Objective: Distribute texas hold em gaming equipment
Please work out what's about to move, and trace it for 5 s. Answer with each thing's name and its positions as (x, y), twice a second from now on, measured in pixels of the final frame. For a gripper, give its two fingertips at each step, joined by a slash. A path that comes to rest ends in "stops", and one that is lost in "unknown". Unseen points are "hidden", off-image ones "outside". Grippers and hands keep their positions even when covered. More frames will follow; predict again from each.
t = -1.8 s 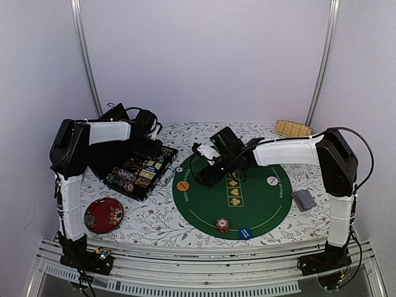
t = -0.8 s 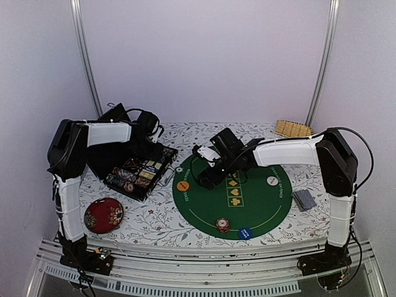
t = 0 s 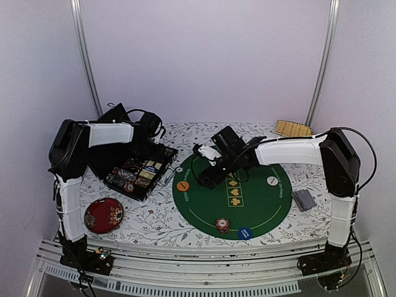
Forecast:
stack of green poker chips: hidden hidden hidden hidden hidden (167, 142) (184, 146) (194, 148) stops
robot's left gripper: (151, 155)/(162, 158) (151, 156)/(160, 159) (158, 156)/(168, 159) (156, 157)/(164, 159) (156, 154)/(164, 156) (162, 140)/(170, 139) (185, 147)/(190, 144) (195, 151)/(198, 146) (195, 150)/(197, 144) (195, 150)/(197, 145) (192, 151)/(194, 145)
robot's right gripper: (200, 182)/(214, 168) (204, 186)/(217, 171) (205, 187)/(218, 172) (205, 188)/(218, 173) (205, 185)/(218, 170) (203, 158)/(215, 137) (196, 151)/(201, 124) (193, 160)/(192, 143) (192, 160)/(191, 145) (191, 158)/(190, 148) (189, 161)/(188, 145)

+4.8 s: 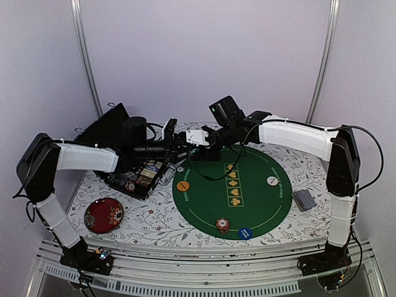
stack of green poker chips: (193, 150) (191, 151) (190, 151) (190, 151) (191, 152) (191, 152) (191, 152) (189, 157) (184, 172) (178, 193) (179, 196)
robot's left gripper: (194, 151)/(196, 145) (191, 153)/(193, 147) (192, 152)/(194, 146) (191, 152)/(193, 146) (192, 154)/(194, 148) (194, 157)/(196, 150) (193, 158)/(195, 146) (184, 155)/(187, 141) (148, 138)/(153, 124) (135, 139)/(144, 128) (133, 141)/(143, 129)
robot's right gripper: (190, 159)/(189, 149) (187, 162)/(186, 147) (188, 160)/(186, 145) (188, 158)/(187, 147) (189, 161)/(189, 149) (191, 164)/(190, 153) (189, 163)/(189, 153) (189, 165)/(189, 154) (183, 183)/(183, 174) (178, 205)/(178, 196) (181, 206)/(182, 197)

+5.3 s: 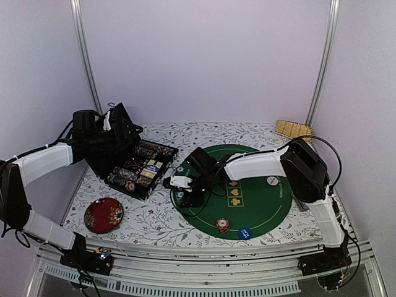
robot's left gripper: (132, 141)/(142, 129) (131, 141)/(141, 129) (129, 140)/(139, 128) (128, 140)/(138, 129) (123, 138)/(136, 129) (122, 130)/(138, 124) (126, 135)/(141, 130) (123, 132)/(139, 129) stops
robot's right gripper: (181, 205)/(182, 197) (182, 205)/(183, 196) (182, 205)/(183, 194) (179, 209)/(182, 187) (165, 162)/(174, 136) (255, 149)/(276, 144) (288, 195)/(305, 181) (298, 205)/(316, 193) (298, 205)/(315, 195) (294, 205)/(309, 198) (296, 202)/(305, 197)

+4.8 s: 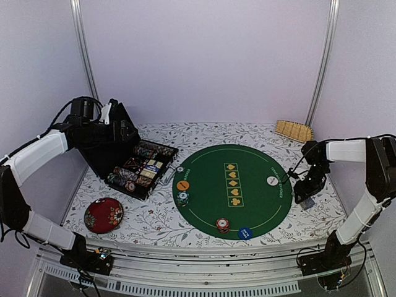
deck of blue-backed cards: (304, 200) (296, 195) (286, 199) (274, 211) (270, 213) stops
blue-backed playing card: (304, 199) (297, 193) (286, 197) (275, 209) (270, 211) stops
robot's left gripper: (121, 134)/(138, 132) (121, 134)/(138, 132) (122, 134)/(138, 132) (122, 134)/(138, 132) (121, 134)/(138, 132) (121, 135)/(138, 133) (121, 135)/(138, 133) (148, 142)/(164, 145) (150, 145)/(166, 149) (150, 148)/(166, 152) (149, 148)/(165, 153)
robot's right gripper: (297, 202)/(306, 197) (292, 200)/(299, 194) (269, 194)/(274, 186) (268, 216)/(272, 207) (263, 226)/(268, 206) (251, 215)/(257, 192) (265, 144)/(287, 139) (273, 200)/(294, 209) (271, 210)/(286, 219) (274, 215)/(283, 220) (280, 218)/(282, 219)

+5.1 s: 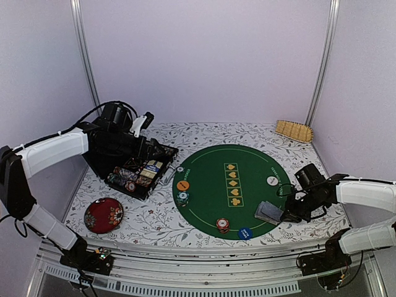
blue-backed playing card: (273, 211) (275, 211) (274, 211) (275, 210) (275, 209) (279, 206) (246, 190) (212, 173) (195, 166) stops
robot's left gripper: (149, 148)/(165, 153) (148, 148)/(165, 153) (148, 149)/(165, 153) (148, 148)/(165, 153) (148, 148)/(165, 153) (148, 149)/(165, 154) (147, 149)/(164, 153) (142, 147)/(159, 151) stops
robot's right gripper: (281, 219)/(282, 219) (285, 217)/(285, 218) (281, 216)/(286, 218) (278, 211)/(285, 216) (282, 212)/(283, 213) (289, 208)/(289, 208) (266, 156)/(266, 156) (209, 147)/(209, 147) (202, 166)/(202, 166) (201, 164)/(204, 166) (206, 147)/(224, 151)

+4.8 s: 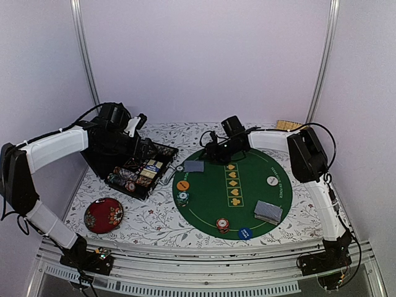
robot's right gripper: (200, 158)/(210, 162) (241, 157)/(261, 160) (265, 205)/(286, 211) (267, 211)/(287, 217) (271, 214)/(289, 218) (277, 217)/(295, 220) (265, 210)/(285, 216) (271, 214)/(291, 218) (276, 216)/(296, 219) (263, 210)/(286, 215) (270, 215)/(292, 217)

